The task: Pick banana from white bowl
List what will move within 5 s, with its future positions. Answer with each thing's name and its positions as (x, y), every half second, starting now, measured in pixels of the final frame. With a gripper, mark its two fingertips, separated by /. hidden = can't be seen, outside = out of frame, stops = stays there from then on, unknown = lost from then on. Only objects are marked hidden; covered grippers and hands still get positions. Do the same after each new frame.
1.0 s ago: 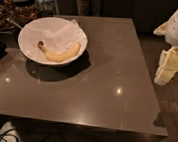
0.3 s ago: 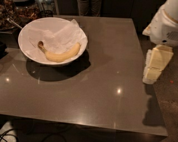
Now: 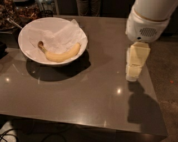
white robot gripper with tan fingers: (132, 80)/(130, 69) (115, 75)/(114, 64) (107, 70)/(106, 60) (97, 65)/(96, 55) (86, 60)/(85, 51) (83, 58)/(83, 48) (75, 52)/(75, 44) (70, 49)/(70, 40) (66, 49)/(66, 40) (65, 52)/(65, 43) (64, 55)/(64, 45)

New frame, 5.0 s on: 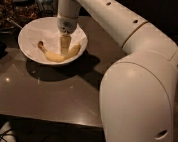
yellow banana: (60, 55) (60, 55) (60, 55) (60, 55) (60, 54) (60, 53) (61, 52) (59, 51) (58, 50) stops
white robot gripper with tan fingers: (64, 55)/(64, 45) (64, 58)/(64, 48) (64, 60)/(65, 50) (64, 61)/(65, 52) (64, 59)/(64, 53) (64, 59)/(64, 53) (65, 59)/(65, 52) (63, 58)/(63, 52) (63, 57)/(63, 50) (63, 57)/(63, 50) (64, 58)/(64, 50)

